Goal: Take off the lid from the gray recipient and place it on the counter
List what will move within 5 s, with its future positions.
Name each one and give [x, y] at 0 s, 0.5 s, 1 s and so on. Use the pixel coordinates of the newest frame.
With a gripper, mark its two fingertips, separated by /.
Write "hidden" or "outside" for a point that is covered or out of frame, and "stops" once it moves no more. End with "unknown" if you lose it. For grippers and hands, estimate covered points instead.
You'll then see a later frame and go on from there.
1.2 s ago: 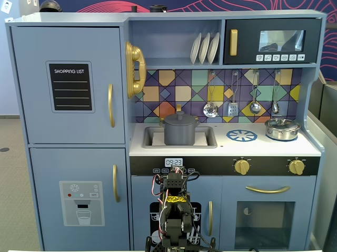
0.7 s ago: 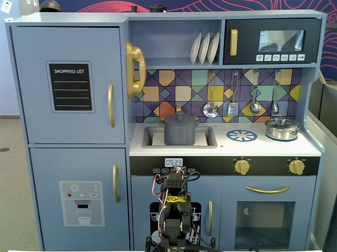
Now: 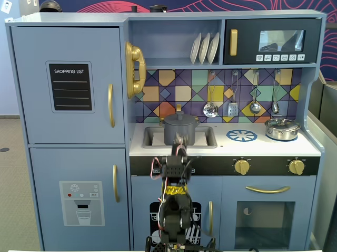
gray pot lid: [180, 119] [180, 119] [180, 119] [180, 119] [180, 119] [190, 114] [202, 109] [221, 124] [237, 138] [237, 142] [237, 141]
black robot gripper: [180, 159]/[176, 159] [184, 136]/[175, 136] [188, 117]/[175, 117] [185, 116]/[176, 116] [183, 114]/[177, 114] [192, 109]/[186, 109] [203, 104]/[197, 104] [224, 120]/[218, 119] [240, 133]/[235, 132] [242, 138]/[235, 137] [245, 137]/[233, 134]

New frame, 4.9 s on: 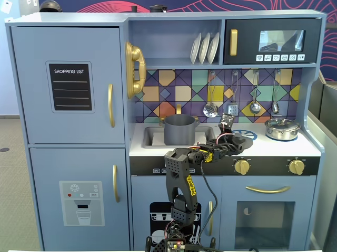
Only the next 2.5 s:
black robot gripper: [245, 140]/[234, 137] [243, 124]/[229, 124] [194, 143]/[184, 142] [180, 181]/[176, 181] [179, 189]/[175, 189] [179, 189]/[175, 189]

